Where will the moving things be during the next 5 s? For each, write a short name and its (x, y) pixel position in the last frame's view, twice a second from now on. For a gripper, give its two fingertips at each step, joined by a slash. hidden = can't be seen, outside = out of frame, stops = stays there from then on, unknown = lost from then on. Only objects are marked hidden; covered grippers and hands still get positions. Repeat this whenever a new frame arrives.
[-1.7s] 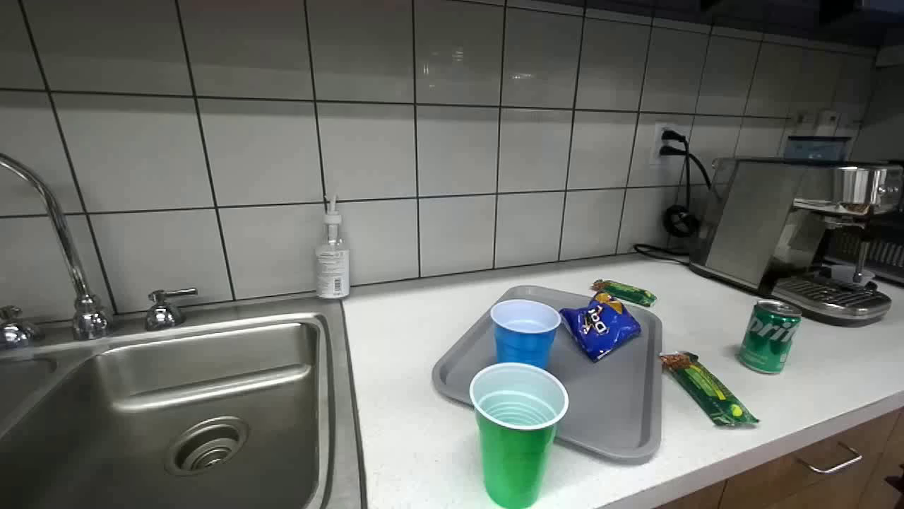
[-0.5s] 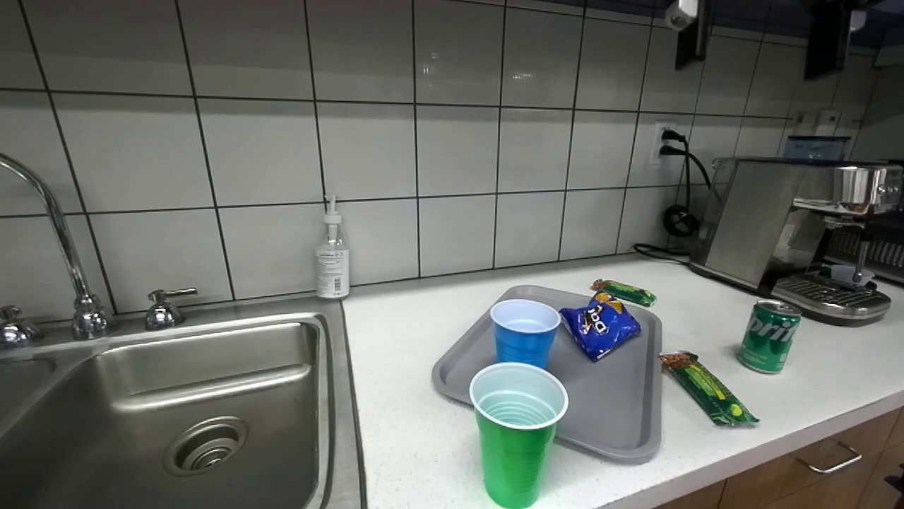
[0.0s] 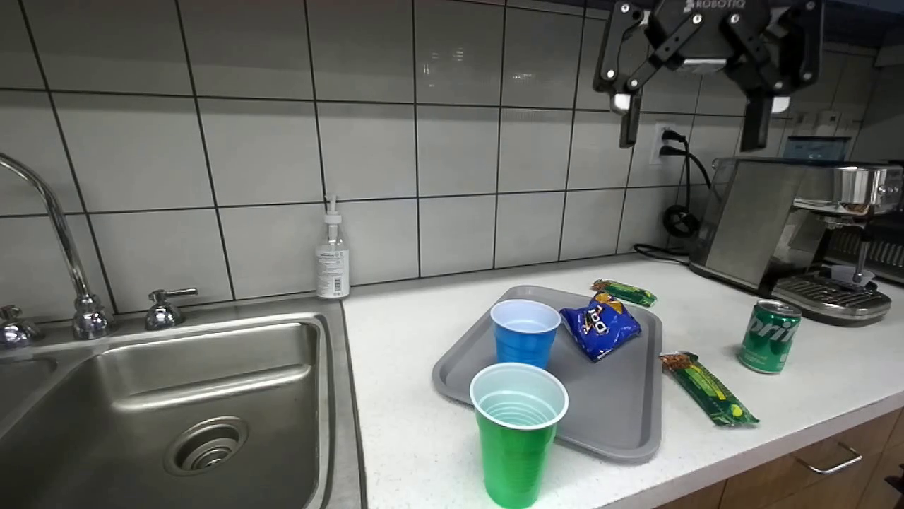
gripper: (744, 151)/(633, 147) (686, 213)/(593, 207) (652, 243)/(573, 237) (628, 252)/(555, 247) (627, 250)/(555, 245) (616, 278)/(544, 277) (607, 301)/(537, 300) (604, 322)/(536, 320) (589, 335)/(532, 333) (566, 343)/(548, 342) (549, 334)/(546, 334)

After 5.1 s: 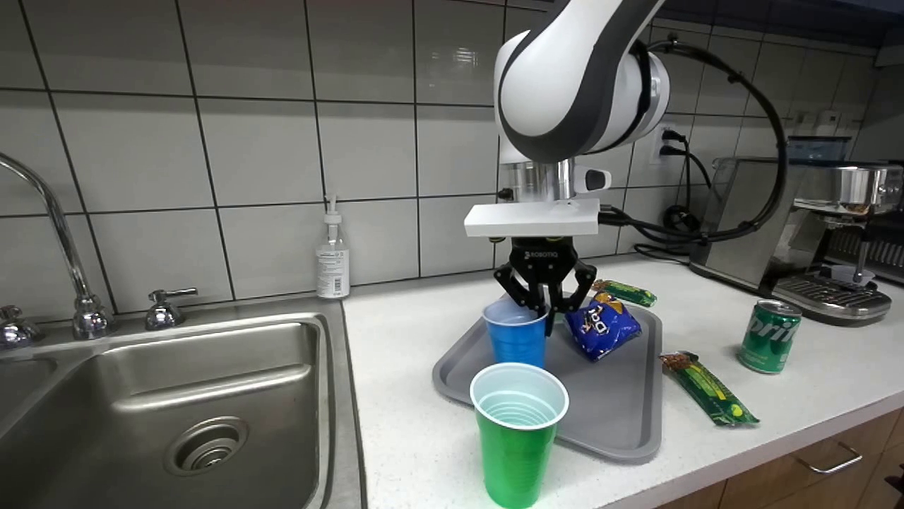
blue plastic cup: (518, 339) (501, 328) (473, 300) (443, 301) (412, 302) (397, 313) (399, 321) stops
gripper: (549, 334)/(545, 334) (532, 318)/(528, 317) (502, 290)/(498, 289) (465, 282)/(462, 281) (435, 292)/(432, 291) (422, 304)/(419, 303) (422, 311)/(415, 310) (443, 302)/(404, 297) (468, 280)/(413, 273) (504, 279)/(449, 273) (542, 282)/(490, 276)

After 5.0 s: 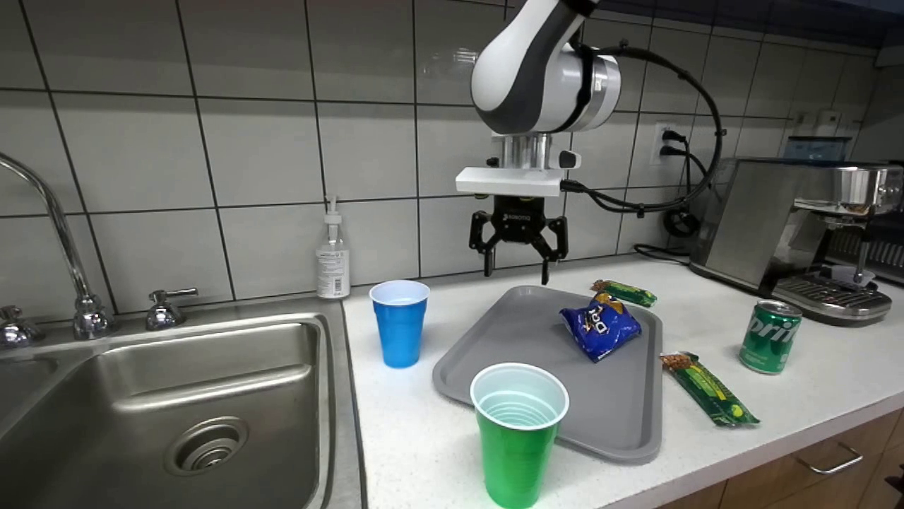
gripper: (542, 282)/(490, 276) (574, 285)/(522, 280) (597, 292)/(545, 287) (606, 299)/(555, 294) (606, 299)/(555, 295) (613, 301)/(563, 295) (622, 308)/(574, 300) (623, 314)/(576, 305) (611, 317)/(586, 311) (598, 315)/(598, 315) (598, 310)/(598, 310)

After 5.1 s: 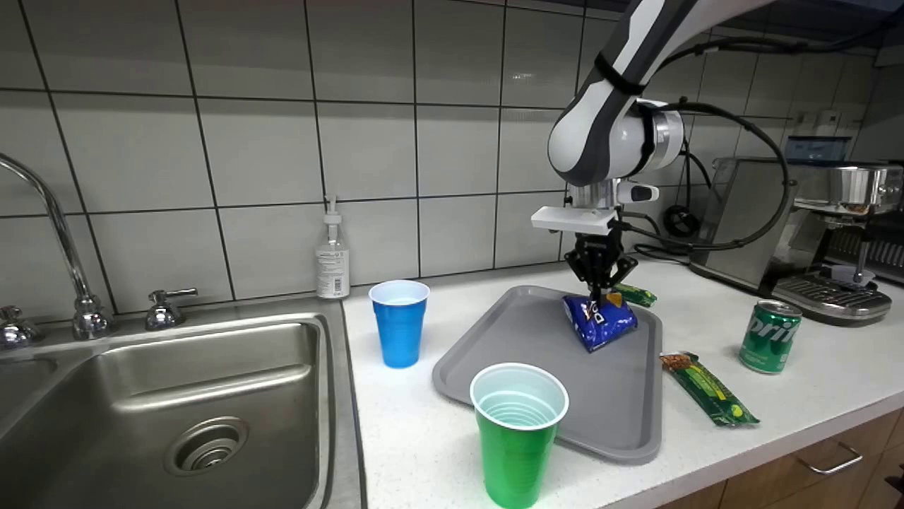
blue chip bag: (599, 320) (615, 304) (637, 299) (659, 297) (694, 301) (716, 304) (711, 315) stops
gripper: (600, 306)/(600, 305) (615, 290)/(615, 290) (635, 286)/(635, 286) (659, 285)/(658, 285) (694, 288)/(693, 288) (720, 292)/(719, 292) (721, 299)/(706, 296) (720, 291)/(681, 285) (707, 285)/(663, 278) (706, 285)/(662, 278) (689, 291)/(651, 282)

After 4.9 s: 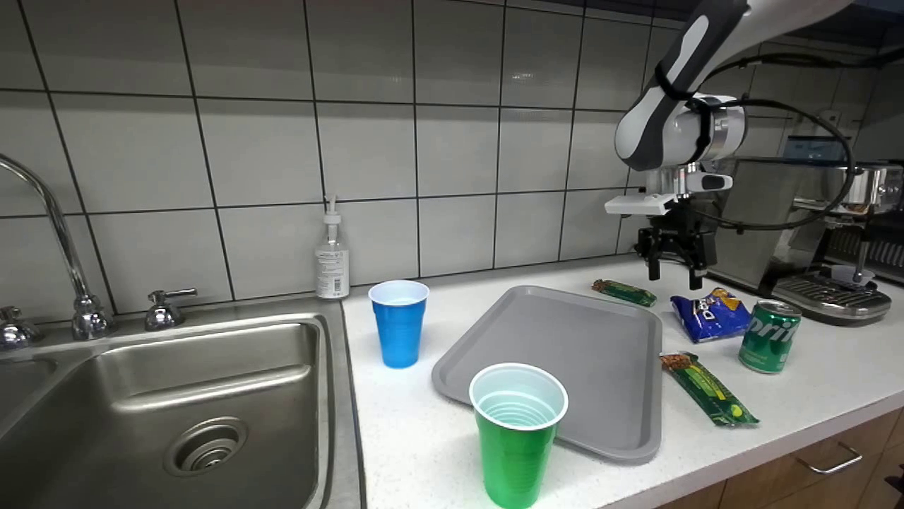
gripper: (697, 289)/(656, 281) (669, 294)/(638, 284) (657, 295)/(632, 284) (656, 293)/(636, 284) (648, 294)/(636, 286) (642, 294)/(634, 285) (636, 297)/(631, 287) (633, 297)/(630, 288) (633, 298)/(631, 293) (636, 295)/(634, 291) (638, 284)/(635, 279)

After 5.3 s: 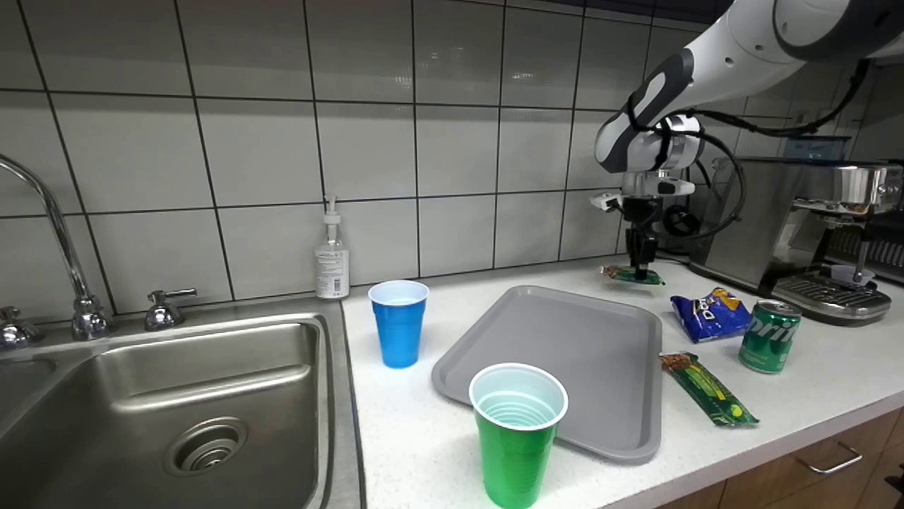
green granola bar: (633, 274) (636, 273) (628, 275) (604, 280) (582, 287) (569, 294) (563, 301) (564, 306) stops
gripper: (642, 280)/(636, 276) (649, 278)/(639, 274) (640, 278)/(628, 275) (615, 286)/(603, 282) (589, 290)/(578, 285) (572, 296)/(562, 290) (573, 307)/(564, 301) (581, 307)/(568, 298) (622, 287)/(595, 276) (651, 279)/(617, 269) (676, 277)/(637, 268)

